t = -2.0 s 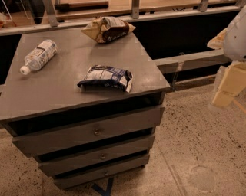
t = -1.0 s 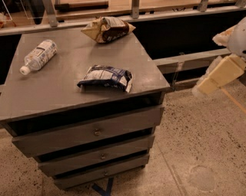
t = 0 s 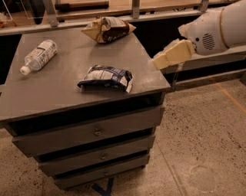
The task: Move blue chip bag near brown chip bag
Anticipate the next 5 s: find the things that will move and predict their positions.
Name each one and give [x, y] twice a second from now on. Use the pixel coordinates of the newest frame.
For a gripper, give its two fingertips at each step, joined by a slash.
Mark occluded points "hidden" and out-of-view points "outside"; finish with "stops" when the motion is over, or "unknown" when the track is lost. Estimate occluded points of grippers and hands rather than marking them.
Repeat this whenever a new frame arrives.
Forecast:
robot gripper: [150, 65]/[179, 29] [146, 70]/[176, 38] [142, 76]/[173, 46] [130, 89]/[161, 61] [121, 95]/[154, 63] [115, 96]/[150, 61] [110, 96]/[147, 59] [103, 99]/[137, 62] [99, 100]/[131, 64] [97, 99]/[127, 66] [96, 99]/[122, 67]

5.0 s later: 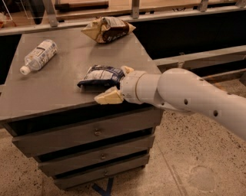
blue chip bag: [107, 78] [100, 77] [100, 75] [101, 70] [105, 63] [108, 56] [107, 50] [106, 46] [106, 49] [106, 52] [106, 52]
robot gripper: [96, 99]/[122, 67] [103, 86]/[112, 75] [105, 80]/[113, 72] [106, 73]/[115, 66] [111, 65]/[118, 60] [113, 59]/[120, 53] [113, 52]/[120, 47] [111, 48]/[118, 43] [106, 49]/[118, 41] [104, 52]/[125, 38] [109, 57]/[143, 34]

